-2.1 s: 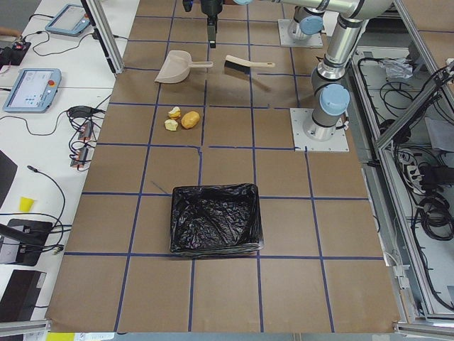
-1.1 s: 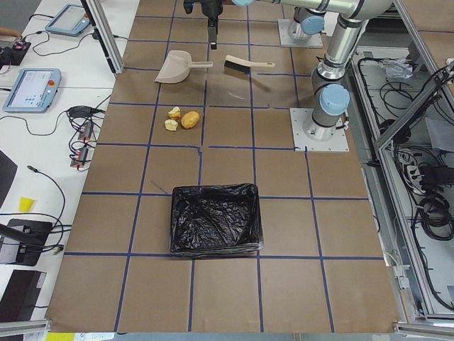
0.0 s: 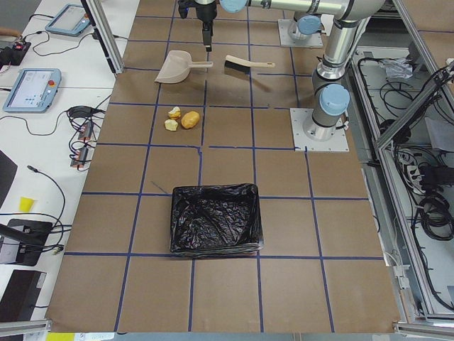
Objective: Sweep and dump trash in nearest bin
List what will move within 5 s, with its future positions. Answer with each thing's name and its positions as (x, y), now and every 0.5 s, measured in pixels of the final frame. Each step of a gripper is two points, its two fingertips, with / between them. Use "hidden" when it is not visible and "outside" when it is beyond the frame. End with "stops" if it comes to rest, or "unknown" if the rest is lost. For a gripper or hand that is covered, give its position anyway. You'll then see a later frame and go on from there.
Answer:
beige dustpan: (179, 67) (179, 67) (179, 67) (179, 67) (179, 67) (177, 64) (175, 64) (171, 70) (168, 78) (172, 96) (176, 113)
robot's left gripper: (209, 52)/(211, 38) (202, 51)/(206, 37) (200, 60)/(205, 48) (202, 66)/(207, 54) (202, 71)/(208, 59) (204, 70)/(207, 63) (200, 66)/(202, 62) (194, 70)/(196, 65) (193, 83)/(197, 79) (198, 106)/(203, 102) (202, 131)/(209, 128)
robot's right gripper: outside outside outside outside outside outside outside (227, 2)/outside (231, 13)/(233, 4) (240, 28)/(243, 18) (248, 43)/(252, 33)

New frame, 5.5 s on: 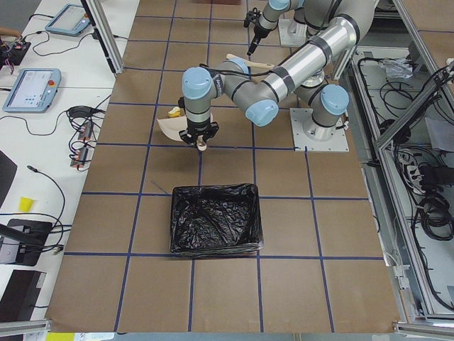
beige dustpan: (180, 130) (181, 141) stops
beige brush with black bristles: (245, 65) (245, 65) (245, 65) (245, 65) (245, 65) (244, 65) (243, 65) (242, 66) (240, 67) (225, 73) (209, 79)
robot's left gripper: (197, 145)/(204, 143) (187, 161)/(195, 159) (180, 162)/(188, 161) (181, 163)/(189, 162) (181, 165)/(189, 164) (181, 165)/(189, 163) (181, 164)/(189, 163) (181, 164)/(189, 163) (180, 164)/(188, 162) stops
robot's right gripper: (248, 55)/(253, 44) (248, 61)/(254, 51) (249, 68)/(255, 58) (254, 70)/(260, 59) (255, 71)/(260, 60) (255, 71)/(260, 62) (256, 70)/(258, 65) (257, 70)/(258, 67) (248, 67)/(249, 64) (238, 68)/(238, 65) (221, 79)/(220, 75)

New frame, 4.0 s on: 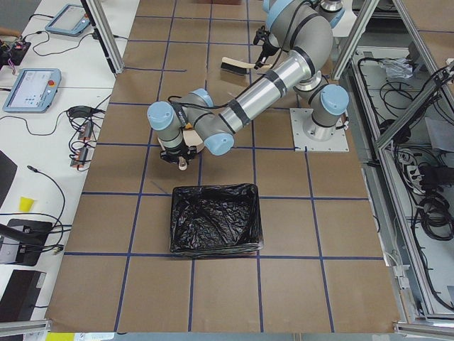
beige dustpan: (182, 143) (182, 142) (183, 141) (184, 141) (184, 141) (184, 141) (184, 141) (184, 141) (184, 140) (183, 136) (182, 133)
beige brush with black bristles: (241, 66) (226, 73) (210, 79) (195, 86) (180, 92) (182, 100) (190, 106) (198, 110) (206, 115) (206, 106) (191, 93)
orange-brown potato-like lump: (190, 119) (190, 119) (190, 119) (190, 119) (190, 119) (190, 119) (192, 124) (194, 129) (196, 134) hidden (192, 129)
robot's right gripper: (249, 67)/(250, 64) (239, 67)/(239, 64) (222, 78)/(221, 74) (208, 85)/(207, 81) (196, 88)/(195, 84) (197, 94)/(195, 90) (203, 101)/(202, 97) (210, 111)/(209, 107) (217, 115)/(217, 112) (220, 106)/(219, 103) (207, 90)/(207, 87)

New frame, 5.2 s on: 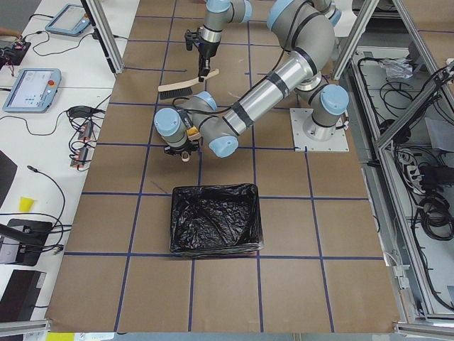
beige dustpan: (182, 132) (178, 128) (174, 123) (172, 119) (174, 127) (178, 141) (191, 163) (211, 189) (229, 210) (235, 222) (240, 235)
beige brush with black bristles: (183, 87) (183, 87) (182, 87) (183, 85) (191, 76) (202, 65) (217, 57) (232, 51) (240, 46) (239, 52) (238, 59)
orange-brown potato-like lump: (192, 129) (190, 123) (188, 117) (187, 116) (190, 127) (195, 141) (210, 163) (230, 186) (246, 205) (232, 211) (218, 217)
yellow chunk with orange edge: hidden hidden (169, 106) (165, 102) (168, 116) (175, 138) (190, 164) (211, 190) (228, 209) (224, 207) (220, 206)
pale yellow chunk: hidden hidden (161, 123) (160, 122) (163, 135) (168, 154) (183, 180) (204, 206) (223, 225) (222, 228) (221, 230)
robot's left gripper: (183, 155)/(190, 153) (183, 153)/(190, 151) (183, 153)/(190, 150) (189, 152)/(196, 148) (196, 159)/(203, 154) (204, 173)/(211, 167) (229, 202)/(236, 195) (259, 226)/(264, 218) (275, 243)/(281, 235) (282, 249)/(288, 241) (278, 255)/(285, 247)
robot's right gripper: (201, 83)/(200, 80) (197, 82)/(196, 78) (197, 83)/(197, 80) (197, 81)/(196, 78) (201, 71)/(200, 68) (212, 59)/(211, 55) (232, 53)/(231, 49) (251, 45)/(250, 41) (253, 43)/(252, 40) (251, 48)/(250, 45) (251, 55)/(250, 52)

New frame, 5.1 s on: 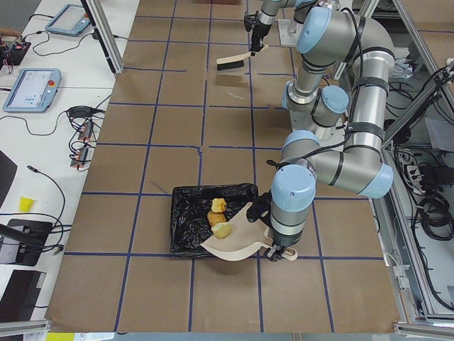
beige dustpan: (241, 237) (240, 236) (239, 235) (238, 234) (227, 225) (206, 192) (183, 152) (170, 128) (157, 104) (155, 88) (161, 79)
orange-brown potato-like lump: (216, 218) (213, 220) (209, 221) (206, 222) stops
pale yellow chunk: (221, 230) hidden hidden hidden (223, 240) stops
robot's left gripper: (278, 256)/(285, 248) (274, 257)/(282, 249) (272, 253)/(280, 246) (269, 243)/(278, 236) (259, 234)/(269, 228) (234, 199)/(244, 195) (204, 162)/(214, 160) (180, 132)/(189, 130) (174, 112)/(181, 109) (174, 98)/(180, 94) (180, 89)/(185, 85)
robot's right gripper: (251, 56)/(250, 53) (253, 60)/(252, 57) (254, 61)/(253, 58) (255, 61)/(254, 58) (255, 61)/(254, 58) (254, 61)/(254, 58) (255, 61)/(254, 58) (255, 62)/(254, 56) (251, 59)/(249, 52) (238, 45)/(236, 33) (226, 30)/(224, 18)

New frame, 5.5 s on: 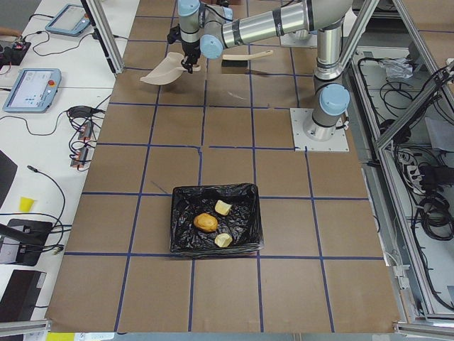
beige dustpan: (167, 70) (171, 67) (174, 64) (177, 64) stops
robot's left gripper: (190, 75)/(193, 71) (196, 66)/(198, 62) (198, 64)/(200, 60) (201, 64)/(203, 60) (202, 63)/(204, 54) (198, 61)/(200, 47) (204, 59)/(206, 45) (215, 46)/(217, 32) (219, 43)/(221, 30) stops
robot's right gripper: (220, 20)/(218, 8) (217, 11)/outside (214, 4)/outside (213, 2)/outside (212, 1)/outside outside outside stops

